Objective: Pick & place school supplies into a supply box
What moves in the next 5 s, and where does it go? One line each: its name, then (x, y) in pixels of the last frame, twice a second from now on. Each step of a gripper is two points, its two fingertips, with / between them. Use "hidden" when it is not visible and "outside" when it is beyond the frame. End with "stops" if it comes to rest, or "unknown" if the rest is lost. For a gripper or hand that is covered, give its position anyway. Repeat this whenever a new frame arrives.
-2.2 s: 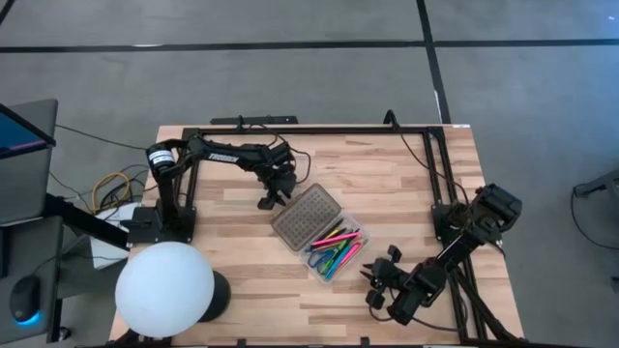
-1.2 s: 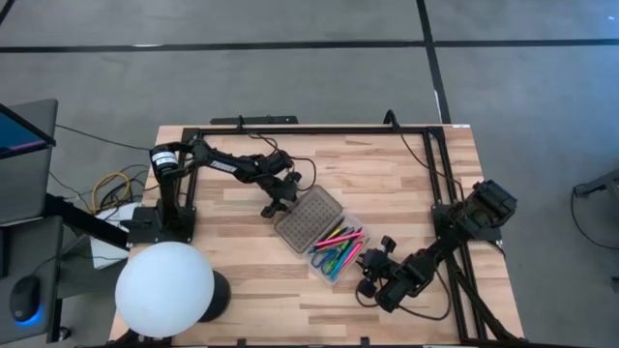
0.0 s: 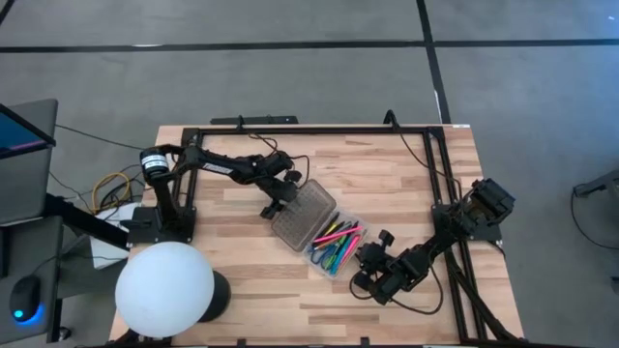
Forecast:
translucent gray supply box: (319, 229) (320, 229) (325, 232) (330, 235) (332, 237) (329, 236) (320, 228) (315, 222) stops
robot's left gripper: (300, 207)/(295, 215) (302, 207)/(296, 214) (306, 212)/(300, 220) (312, 219)/(305, 227) (315, 216)/(309, 225) (301, 222)/(295, 230) (295, 238)/(289, 246) (295, 238)/(289, 246) (293, 215)/(290, 224) (311, 211)/(308, 221) (315, 215)/(314, 225)
robot's right gripper: (354, 252)/(357, 248) (354, 252)/(357, 247) (353, 250)/(356, 246) (352, 249)/(355, 244) (354, 248)/(357, 244) (357, 228)/(359, 224) (344, 213)/(346, 208) (343, 205)/(345, 200) (349, 210)/(352, 206) (357, 214)/(359, 210) (357, 219)/(360, 215)

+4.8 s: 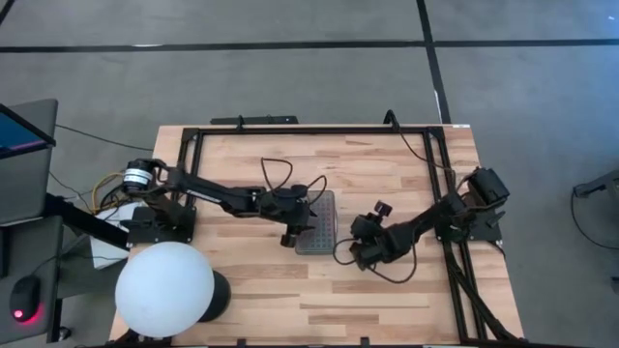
robot's left gripper: (317, 216)/(315, 226) (317, 220)/(316, 228) (317, 223)/(315, 229) (318, 221)/(316, 227) (319, 215)/(319, 221) (319, 213)/(319, 219) (320, 215)/(319, 221) (321, 204)/(321, 210) (278, 177)/(277, 185) (251, 169)/(251, 177) (232, 162)/(233, 169)
robot's right gripper: (358, 219)/(360, 215) (355, 221)/(358, 216) (352, 227)/(355, 222) (352, 227)/(355, 222) (351, 227)/(354, 222) (351, 228)/(354, 223) (351, 228)/(354, 223) (351, 228)/(354, 223) (348, 229)/(350, 223) (357, 182)/(358, 175) (369, 177)/(369, 170)

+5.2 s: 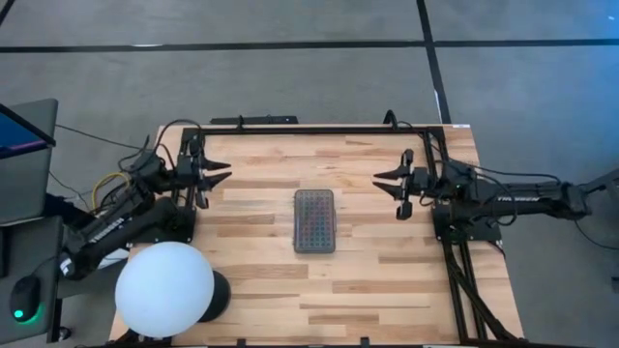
robot's left gripper: (230, 165)/(231, 171) (229, 170)/(230, 176) (236, 187)/(236, 193) (234, 197)/(232, 204) (236, 184)/(236, 190) (237, 192)/(237, 199) (240, 190)/(241, 197) (241, 195)/(242, 202) stops
robot's right gripper: (372, 181)/(373, 175) (380, 190)/(381, 185) (382, 200)/(382, 195) (393, 196)/(393, 190) (393, 204)/(393, 198) (395, 205)/(395, 199) (393, 203)/(394, 198) (393, 219)/(393, 213) (390, 214)/(390, 208) (387, 207)/(387, 201) (385, 204)/(385, 199)

